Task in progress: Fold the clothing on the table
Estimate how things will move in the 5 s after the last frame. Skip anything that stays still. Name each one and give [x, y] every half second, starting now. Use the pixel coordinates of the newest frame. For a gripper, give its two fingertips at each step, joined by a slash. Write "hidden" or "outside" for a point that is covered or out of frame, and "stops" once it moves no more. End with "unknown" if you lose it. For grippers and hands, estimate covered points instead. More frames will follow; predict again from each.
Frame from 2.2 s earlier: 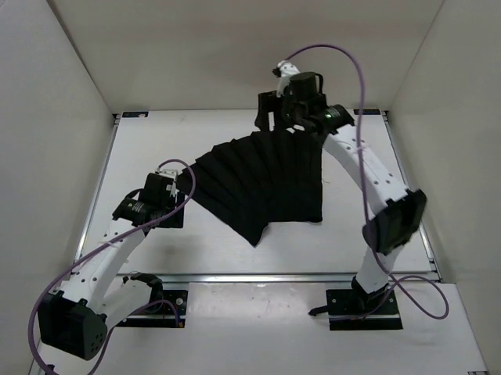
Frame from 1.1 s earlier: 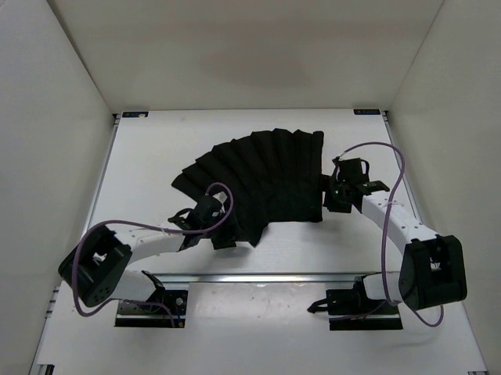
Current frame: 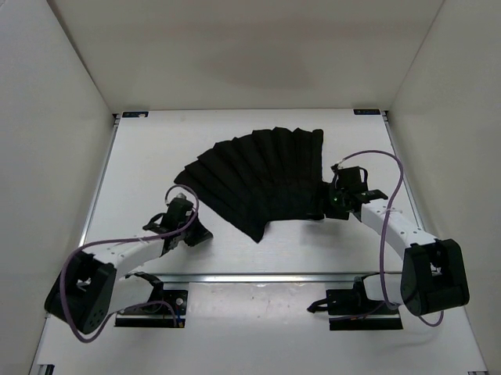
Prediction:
black pleated skirt: [261, 178] [261, 178] [261, 178] [257, 179] [249, 184] [241, 187] [236, 187] [246, 192] [254, 207] [254, 204] [254, 191]
robot's left gripper: [212, 235]/[212, 235] [230, 237]/[245, 231] [239, 224]/[256, 223] [236, 221]/[236, 221] [213, 223]/[213, 223] [202, 231]/[202, 231] [202, 231]/[202, 231] [201, 217]/[201, 217] [188, 241]/[207, 240] [200, 259]/[216, 256] [212, 259]/[212, 259]
robot's right gripper: [308, 211]/[325, 214] [310, 211]/[327, 215] [310, 210]/[327, 213] [310, 209]/[327, 213] [312, 213]/[322, 215] [296, 221]/[302, 222] [286, 226]/[286, 226] [307, 195]/[307, 195] [305, 240]/[313, 240] [305, 246]/[313, 247] [308, 252]/[308, 252]

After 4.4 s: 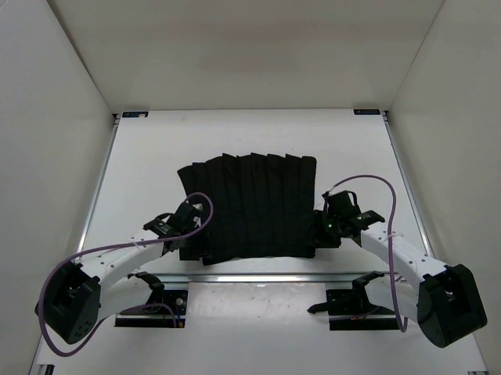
black pleated skirt: [254, 207] [254, 194] [253, 181] [253, 169] [256, 179] [260, 199] [263, 211] [265, 213] [267, 210] [271, 209] [278, 210]
robot's left gripper: [199, 259]/[215, 256] [212, 260]/[213, 259] [209, 234]/[209, 234] [216, 171]/[216, 171] [202, 174]/[202, 174] [206, 239]/[206, 239] [204, 228]/[204, 228] [206, 215]/[206, 215] [202, 194]/[215, 190] [199, 193]/[213, 189] [214, 219]/[228, 216]
robot's right gripper: [306, 244]/[314, 245] [307, 253]/[308, 253] [310, 230]/[310, 230] [301, 174]/[301, 174] [311, 167]/[311, 167] [313, 234]/[313, 234] [331, 232]/[331, 232] [324, 221]/[324, 221] [313, 192]/[320, 195] [323, 197]/[327, 198] [325, 187]/[340, 193]

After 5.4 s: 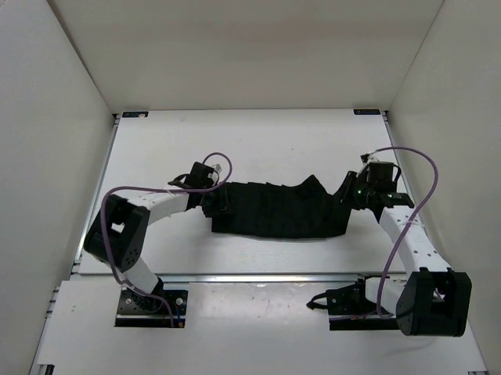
black pleated skirt: [279, 209] [281, 210] [278, 208] [277, 207] [276, 207] [273, 204] [268, 197] [249, 200] [242, 206] stops
robot's left gripper: [225, 215]/[236, 212] [228, 212]/[238, 209] [223, 211]/[223, 211] [222, 211]/[222, 211] [217, 215]/[217, 215] [217, 215]/[217, 215] [225, 219]/[225, 219] [224, 218]/[224, 218] [219, 219]/[221, 218] [207, 221]/[217, 214] [191, 206]/[201, 199]
robot's right gripper: [332, 198]/[336, 199] [323, 223]/[332, 225] [326, 221]/[326, 221] [342, 205]/[348, 207] [332, 226]/[347, 233] [329, 225]/[329, 225] [326, 174]/[326, 174] [246, 190]/[246, 190] [227, 220]/[232, 216] [233, 195]/[235, 193] [225, 217]/[225, 217]

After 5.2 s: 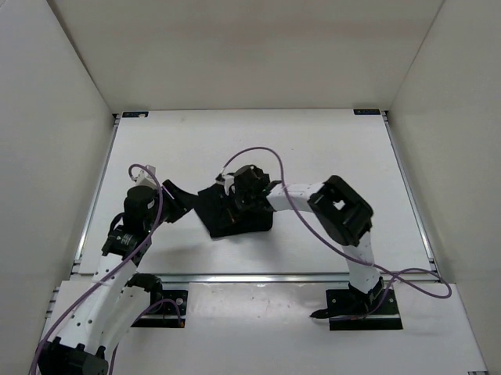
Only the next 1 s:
robot's left gripper: [189, 203]/[199, 196] [187, 199]/[206, 191] [186, 214]/[211, 211]
robot's right gripper: [219, 227]/[219, 227] [227, 199]/[228, 199] [287, 192]/[290, 192]

